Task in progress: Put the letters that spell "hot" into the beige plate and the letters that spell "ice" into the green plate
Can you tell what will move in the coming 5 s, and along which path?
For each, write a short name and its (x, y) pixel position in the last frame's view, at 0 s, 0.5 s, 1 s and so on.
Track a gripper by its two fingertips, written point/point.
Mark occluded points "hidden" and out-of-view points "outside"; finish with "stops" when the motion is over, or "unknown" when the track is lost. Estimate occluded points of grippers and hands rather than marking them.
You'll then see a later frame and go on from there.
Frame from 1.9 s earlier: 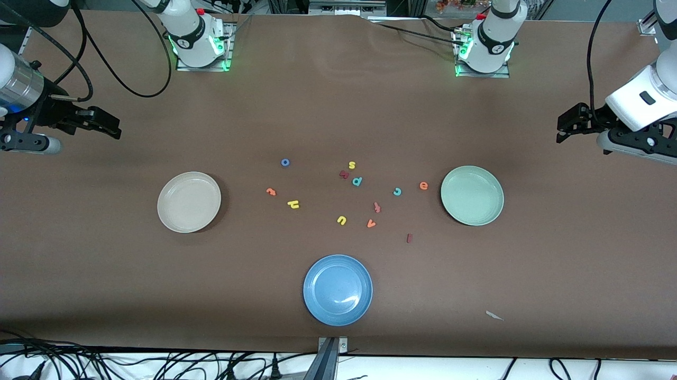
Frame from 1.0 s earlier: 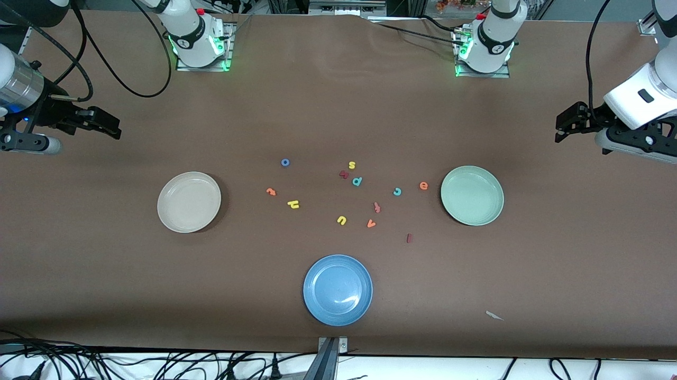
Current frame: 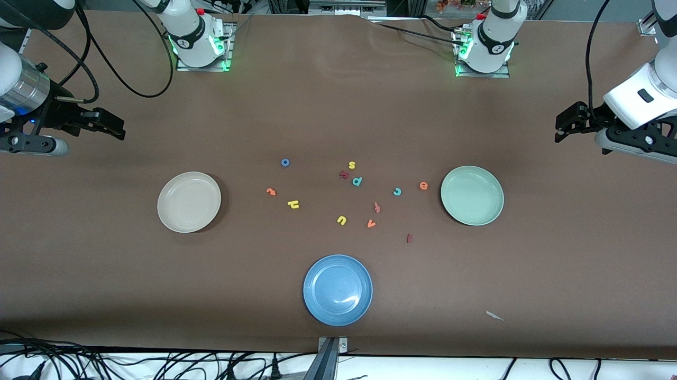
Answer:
robot's left gripper: (558, 138)/(601, 149) (558, 138)/(601, 149) (555, 142)/(597, 153) (526, 161)/(563, 173) (470, 206)/(502, 222) (430, 229)/(458, 243) (400, 234)/(422, 242) (399, 237)/(415, 242) (406, 237)/(410, 239) (410, 234)/(413, 235) (434, 209)/(438, 210)
robot's right gripper: (81, 133)/(122, 136) (84, 134)/(125, 137) (85, 136)/(126, 139) (106, 140)/(144, 144) (160, 146)/(195, 153) (222, 151)/(252, 161) (251, 153)/(277, 162) (268, 155)/(292, 164) (270, 156)/(293, 164) (274, 157)/(292, 163) (278, 159)/(289, 162)

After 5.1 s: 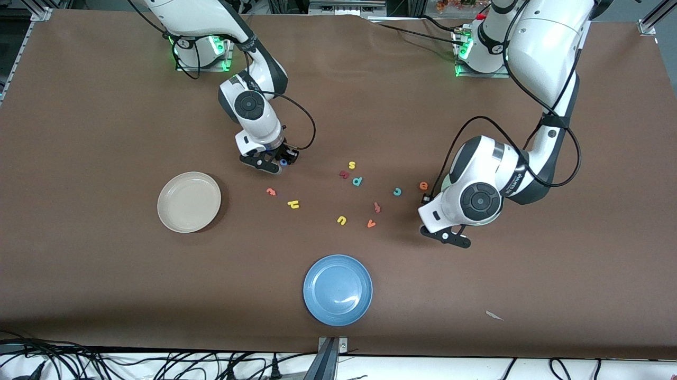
blue letter o: (285, 163) (285, 163) (285, 163) (285, 163) (285, 163) (282, 169) (255, 185) (215, 198) hidden hidden (191, 208)
robot's left gripper: (437, 205)/(441, 206) (469, 202)/(472, 203) (458, 197)/(472, 204) (441, 186)/(461, 208) (426, 179)/(441, 203) (418, 173)/(431, 197) (418, 172)/(429, 196) (419, 176)/(427, 192) (423, 183)/(427, 191) (435, 187)/(439, 195) (468, 193)/(473, 201)
robot's right gripper: (279, 158)/(289, 162) (280, 159)/(289, 162) (281, 159)/(288, 162) (281, 159)/(288, 162) (281, 159)/(288, 162) (283, 165)/(290, 167) (255, 182)/(263, 184) (204, 197)/(213, 197) (179, 199)/(192, 200) (202, 197)/(231, 198) (239, 192)/(267, 189)

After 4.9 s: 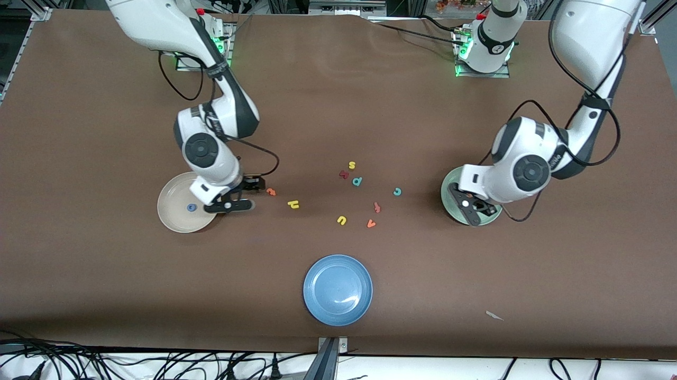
orange letter t: (271, 191) (271, 191) (271, 191) (271, 191) (271, 191) hidden hidden hidden hidden (201, 199) hidden
robot's left gripper: (465, 193)/(470, 201) (469, 193)/(474, 201) (454, 185)/(469, 209) (419, 177)/(439, 196) (391, 185)/(410, 199) (390, 188)/(407, 200) (390, 188)/(403, 197) (396, 191)/(402, 195) (426, 194)/(432, 198) (471, 196)/(481, 201) (461, 180)/(489, 195)
robot's right gripper: (228, 192)/(257, 190) (253, 196)/(280, 191) (257, 197)/(281, 192) (261, 196)/(279, 192) (264, 196)/(277, 193) (266, 196)/(274, 194) (267, 196)/(272, 194) (262, 199)/(268, 198) (215, 207)/(220, 206) (195, 201)/(201, 200) (188, 202)/(207, 199)

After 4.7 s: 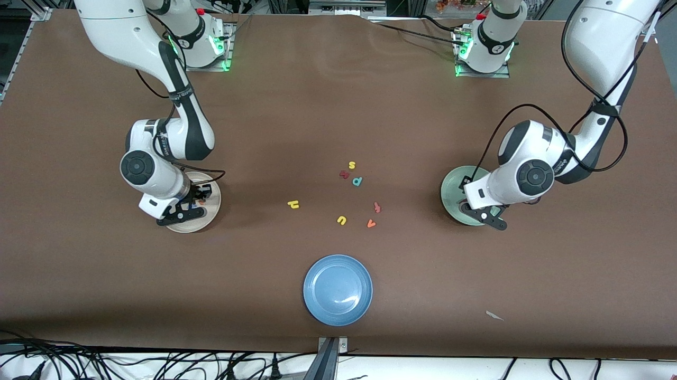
robot's left gripper: (466, 191)/(483, 199) (464, 166)/(495, 182) (493, 140)/(530, 156) (517, 145)/(557, 156) (520, 129)/(561, 139) (532, 128)/(573, 136) (535, 123)/(576, 131) (537, 121)/(579, 130) stops
robot's right gripper: (194, 201)/(202, 199) (189, 202)/(216, 199) (226, 200)/(254, 200) (254, 199)/(281, 208) (262, 197)/(286, 211) (278, 197)/(297, 216) (277, 195)/(293, 216) (282, 196)/(296, 218) (285, 195)/(297, 218) (286, 196)/(298, 217) (291, 198)/(300, 214)

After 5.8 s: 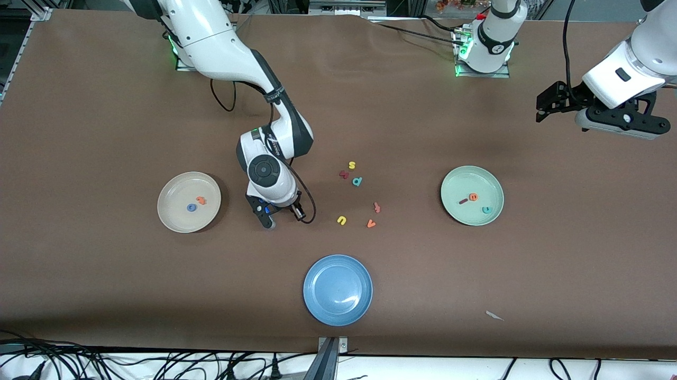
robot's right gripper: (292, 200)/(300, 213) (291, 202)/(298, 212) (292, 204)/(297, 211) (292, 205)/(297, 211) (279, 205)/(285, 210) (234, 201)/(242, 204) (200, 192)/(207, 193) (190, 193)/(209, 194) (188, 185)/(218, 186) (183, 188)/(213, 189) (147, 182)/(179, 183)

